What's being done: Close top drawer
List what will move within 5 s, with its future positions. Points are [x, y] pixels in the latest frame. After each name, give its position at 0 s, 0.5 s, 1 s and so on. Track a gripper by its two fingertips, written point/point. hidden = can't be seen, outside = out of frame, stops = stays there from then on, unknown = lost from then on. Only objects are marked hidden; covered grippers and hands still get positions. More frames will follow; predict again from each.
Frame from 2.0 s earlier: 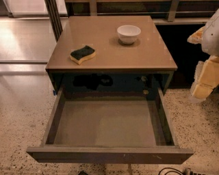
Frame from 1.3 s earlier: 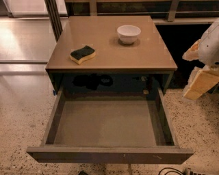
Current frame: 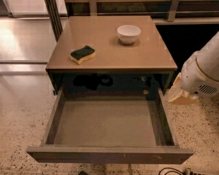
robot gripper with yellow fingers: [168, 95]/[169, 102] [166, 97]/[167, 105] [162, 105]/[161, 114] [144, 136]/[143, 145] [136, 153]/[134, 162] [133, 163]/[132, 171] [132, 169]/[131, 174] [117, 172]/[116, 174] [117, 171]/[116, 174] [121, 164]/[119, 171] [127, 157]/[125, 162]

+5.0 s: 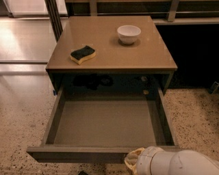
grey top drawer: [110, 120] [110, 120] [110, 120] [110, 120] [110, 120] [110, 119] [110, 115] stops
robot gripper with yellow fingers: [127, 157]/[125, 162] [126, 159]/[124, 164] [123, 165]/[119, 172] [125, 165]/[122, 173] [137, 160]/[134, 165] [148, 154]/[144, 158] [143, 152]/[139, 157] [143, 148]/[139, 152] [143, 133]/[140, 137] [139, 139]/[136, 143] [135, 142]/[132, 146]

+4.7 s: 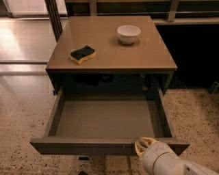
grey top drawer: [110, 115] [110, 113] [110, 112] [110, 105] [110, 103] [110, 102] [110, 97] [111, 94] [111, 91] [111, 90] [111, 88]
robot gripper with yellow fingers: [138, 140]/[135, 145] [134, 142]/[131, 146] [130, 144]/[127, 148] [137, 137]/[135, 141] [137, 133]/[135, 137] [133, 131]/[131, 134] [130, 126]/[128, 130] [129, 122]/[127, 125] [130, 116]/[128, 120] [131, 112]/[129, 115] [132, 109]/[130, 112]

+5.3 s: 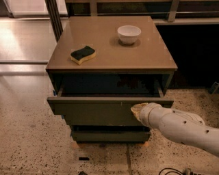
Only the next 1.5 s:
grey top drawer: [111, 86] [111, 84] [111, 82] [111, 82]
robot gripper with yellow fingers: [133, 107]/[131, 109] [135, 102]/[133, 105] [135, 99]/[133, 102] [135, 97]/[133, 99]

